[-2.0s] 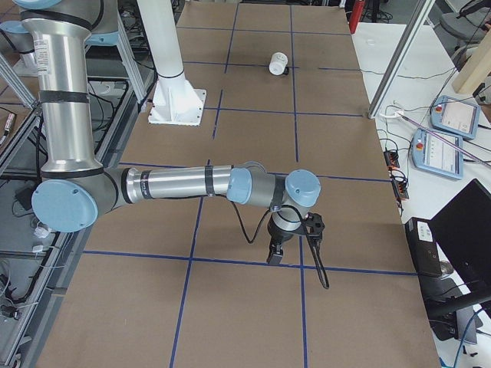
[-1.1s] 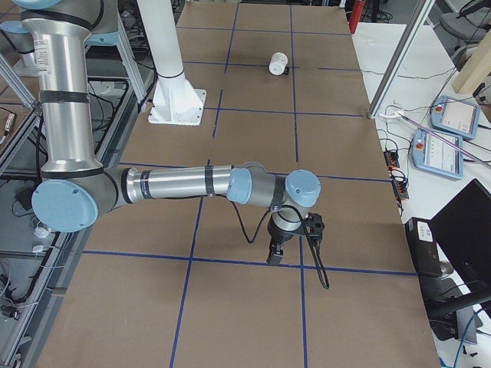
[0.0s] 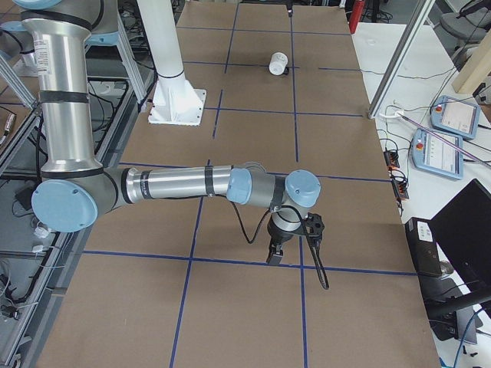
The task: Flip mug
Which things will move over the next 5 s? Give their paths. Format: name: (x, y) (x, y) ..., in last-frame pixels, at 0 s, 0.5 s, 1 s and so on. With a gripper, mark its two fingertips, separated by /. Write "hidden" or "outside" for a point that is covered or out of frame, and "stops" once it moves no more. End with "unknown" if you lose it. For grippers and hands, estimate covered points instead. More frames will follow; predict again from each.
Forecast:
robot's left gripper: (288, 18)/(287, 21) (282, 32)/(282, 32) (280, 42)/(281, 40) (280, 53)/(281, 50) (278, 59)/(279, 55) (277, 61)/(278, 58) (277, 62)/(278, 60) (277, 63)/(278, 61) stops

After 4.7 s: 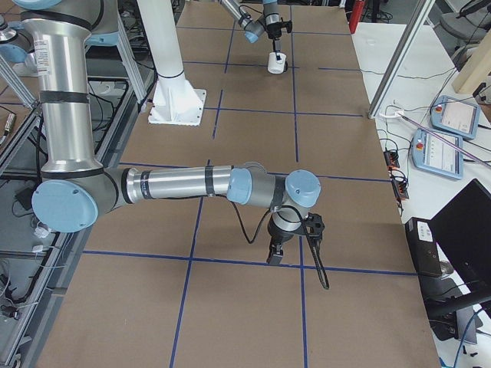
white mug with black handle: (277, 63) (279, 65) (281, 67) (280, 74) (278, 84) (273, 91) (269, 98) (266, 101) (264, 103) stops
robot's left gripper: (275, 64)/(276, 63) (277, 64)/(277, 64) (281, 68)/(281, 67) (285, 74)/(286, 74) (278, 89)/(279, 90) (271, 104)/(271, 104) (268, 106)/(268, 107) (266, 107)/(266, 108) (264, 108)/(264, 111) (263, 100)/(264, 112) (267, 85)/(267, 96)

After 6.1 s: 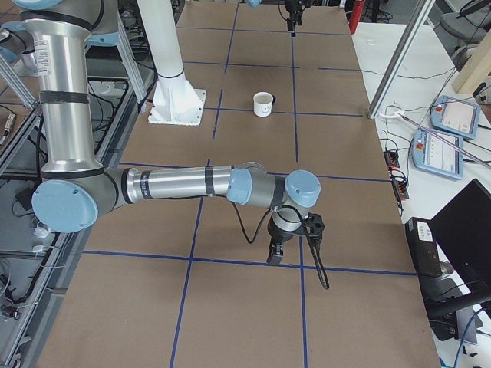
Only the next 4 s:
robot's left gripper: (296, 29)/(291, 39) (298, 8)/(292, 17) (294, 7)/(288, 15) (291, 0)/(287, 7) outside/(282, 5) outside/(278, 3) stops

